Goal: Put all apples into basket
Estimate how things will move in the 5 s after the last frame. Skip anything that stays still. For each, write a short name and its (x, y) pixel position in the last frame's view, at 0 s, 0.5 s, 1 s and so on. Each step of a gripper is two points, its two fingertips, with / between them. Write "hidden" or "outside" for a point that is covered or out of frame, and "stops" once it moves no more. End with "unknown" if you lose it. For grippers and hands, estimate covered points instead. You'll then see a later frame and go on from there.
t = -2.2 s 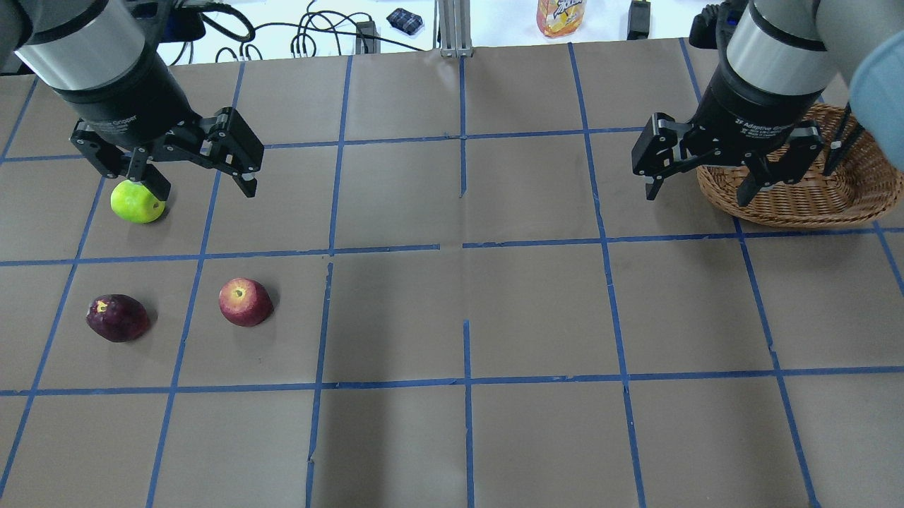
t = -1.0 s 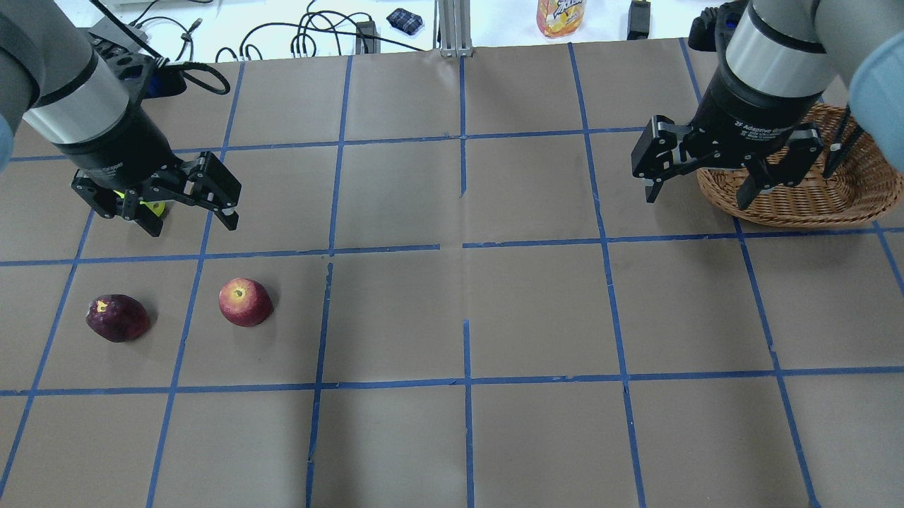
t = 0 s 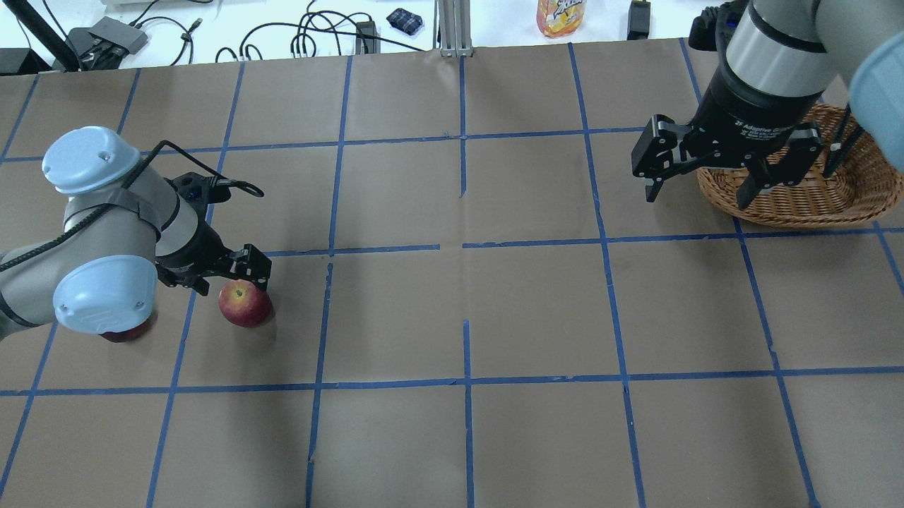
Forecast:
red apple: (246, 302) (246, 302) (246, 302) (248, 301) (288, 280) (372, 247) (465, 224) (473, 225) stops
robot's left gripper: (210, 290)/(264, 285) (200, 303)/(254, 299) (215, 298)/(266, 293) (226, 301)/(275, 295) (253, 278)/(291, 270) (362, 239)/(400, 225) (444, 224)/(479, 206) (449, 227)/(495, 209) (384, 194)/(436, 186) (242, 243)/(298, 241) (132, 282)/(183, 286)
robot's right gripper: (652, 195)/(735, 201) (653, 195)/(736, 201) (652, 195)/(736, 201) (652, 196)/(736, 202) (652, 196)/(736, 202) (653, 196)/(736, 202) (651, 198)/(733, 200) (644, 204)/(721, 204) (622, 178)/(692, 183) (543, 167)/(603, 180) (485, 189)/(537, 203)

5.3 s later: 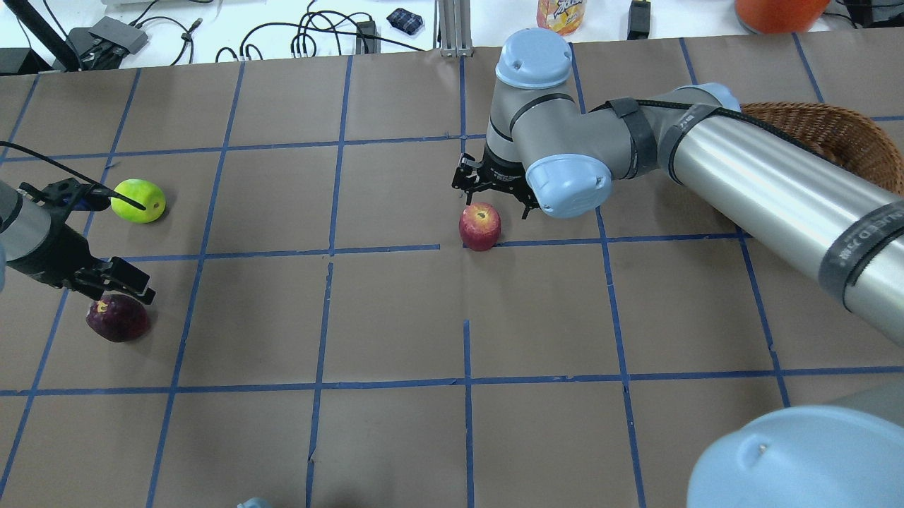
red apple: (480, 226) (480, 226) (480, 226) (478, 228) (485, 215) (599, 150) (758, 126) (798, 139) (839, 151) (853, 164) (852, 167)
dark purple apple: (119, 317) (119, 317) (119, 317) (119, 317) (121, 317) (133, 306) (250, 266) (324, 254) (398, 241) (439, 236) (450, 240)
robot's left gripper: (106, 295)/(153, 298) (79, 303)/(126, 307) (60, 313)/(106, 314) (80, 311)/(124, 311) (99, 315)/(141, 313) (106, 309)/(141, 307) (230, 271)/(268, 258) (377, 248)/(419, 234) (407, 239)/(447, 230) (419, 238)/(457, 227) (429, 241)/(472, 228)
robot's right gripper: (473, 201)/(524, 214) (463, 209)/(512, 221) (460, 219)/(508, 229) (455, 219)/(502, 230) (466, 211)/(505, 220) (577, 143)/(624, 153) (730, 125)/(780, 127) (800, 135)/(847, 132) (827, 150)/(871, 145) (830, 158)/(882, 150) (828, 149)/(883, 143)

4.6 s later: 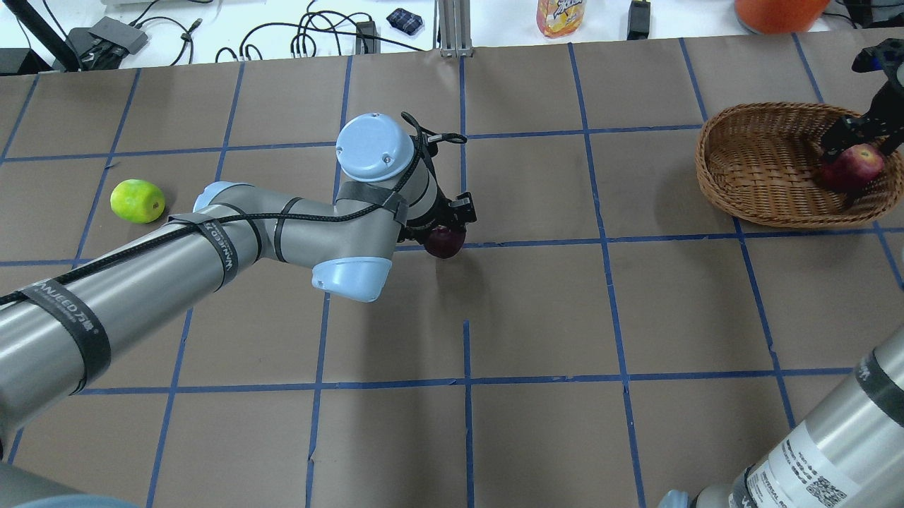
dark purple apple: (444, 236) (451, 240) (451, 240) (451, 240) (451, 240) (451, 240) (451, 240) (465, 227) (480, 214) (539, 190) (700, 141)
green apple: (138, 200) (138, 200) (138, 200) (138, 200) (138, 200) (138, 191) (138, 182) (204, 184) (270, 185) (345, 191) (439, 205)
robot's left gripper: (425, 238)/(462, 227) (418, 232)/(466, 219) (262, 174)/(317, 173) (128, 180)/(177, 188) (94, 191)/(136, 204) (110, 193)/(151, 206) (124, 179)/(158, 189) (229, 177)/(268, 177) (287, 184)/(327, 181) (317, 184)/(355, 174) (422, 204)/(459, 193)
robot's right gripper: (832, 157)/(884, 150) (812, 143)/(869, 138) (685, 129)/(747, 127) (549, 150)/(608, 159) (462, 185)/(515, 198) (432, 208)/(482, 220) (431, 221)/(479, 232) (427, 234)/(473, 245) (432, 235)/(471, 244) (511, 187)/(555, 198) (670, 142)/(722, 149)

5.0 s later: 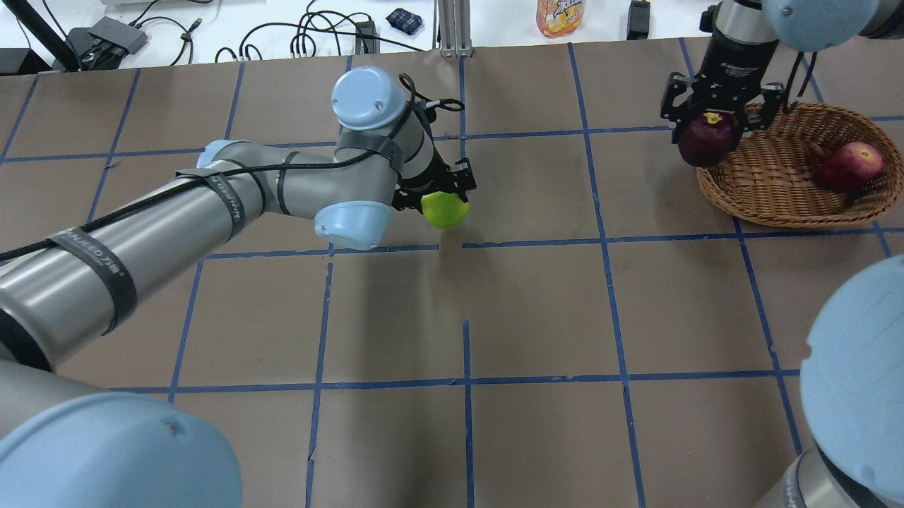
dark purple apple: (709, 138) (785, 131) (805, 148) (796, 161) (795, 164) (795, 164) (795, 164) (795, 164) hidden hidden hidden
green apple: (445, 206) (465, 247) stops
robot's left gripper: (425, 207)/(463, 196) (445, 256)/(486, 249) (413, 224)/(465, 217) (324, 208)/(388, 212) (240, 222)/(318, 222) (198, 224)/(278, 214) (153, 218)/(235, 211) (134, 216)/(217, 211) stops
robot's right gripper: (676, 141)/(728, 148) (761, 133)/(812, 131) (784, 152)/(831, 150) (776, 165)/(821, 163) (782, 165)/(837, 162) (733, 140)/(793, 140) (577, 150)/(636, 158) (500, 176)/(556, 182) (467, 185)/(518, 197) (459, 197)/(505, 217) (460, 208)/(501, 232)

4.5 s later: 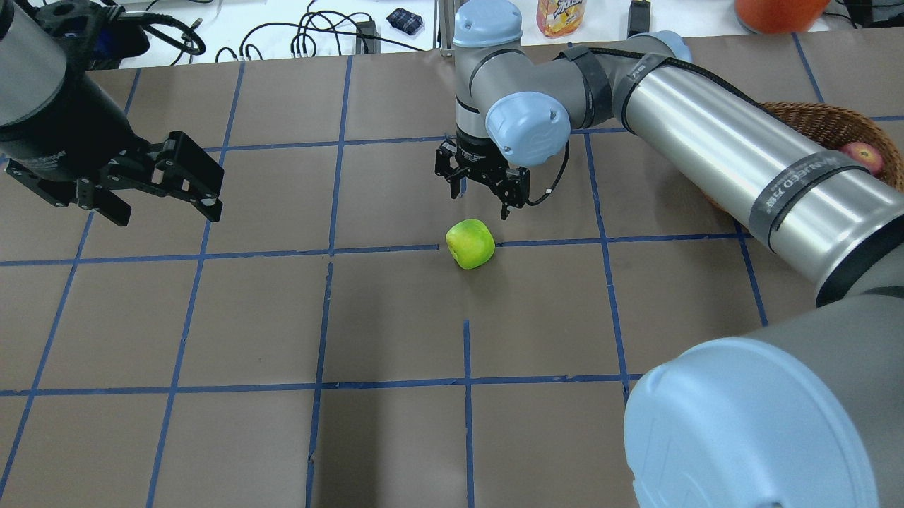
green apple: (470, 243) (470, 243) (471, 245) (474, 244) (480, 229) (487, 214) (540, 196) (629, 176) (718, 157) (755, 152) (755, 160)
robot's right gripper: (459, 197)/(505, 216) (460, 208)/(502, 232) (453, 215)/(494, 240) (459, 236)/(498, 261) (456, 240)/(493, 263) (457, 221)/(494, 245) (537, 166)/(581, 190) (677, 141)/(732, 150) (722, 142)/(777, 146) (731, 143)/(783, 145) (733, 146)/(787, 148)

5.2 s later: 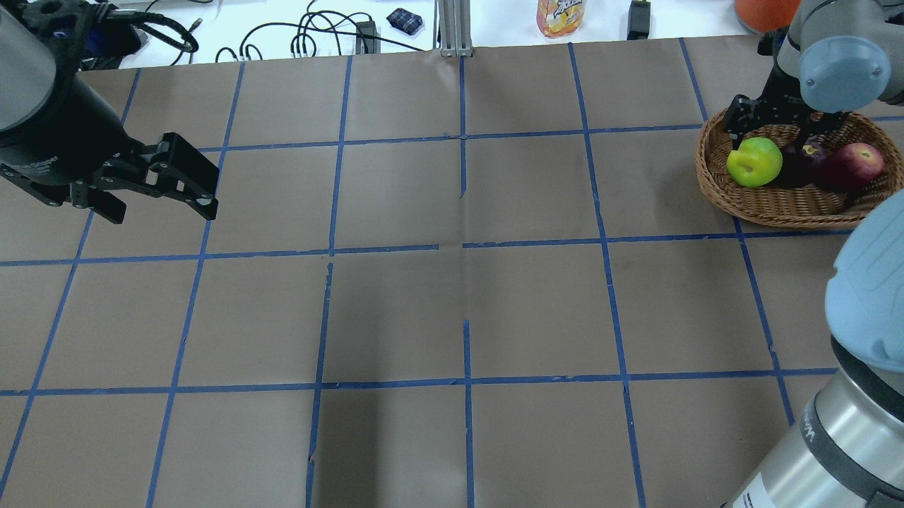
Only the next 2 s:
green apple: (754, 162) (738, 154) stops
robot's right gripper: (739, 145)/(796, 146) (740, 136)/(802, 137) (682, 133)/(752, 132) (620, 166)/(697, 165) (622, 179)/(703, 183)

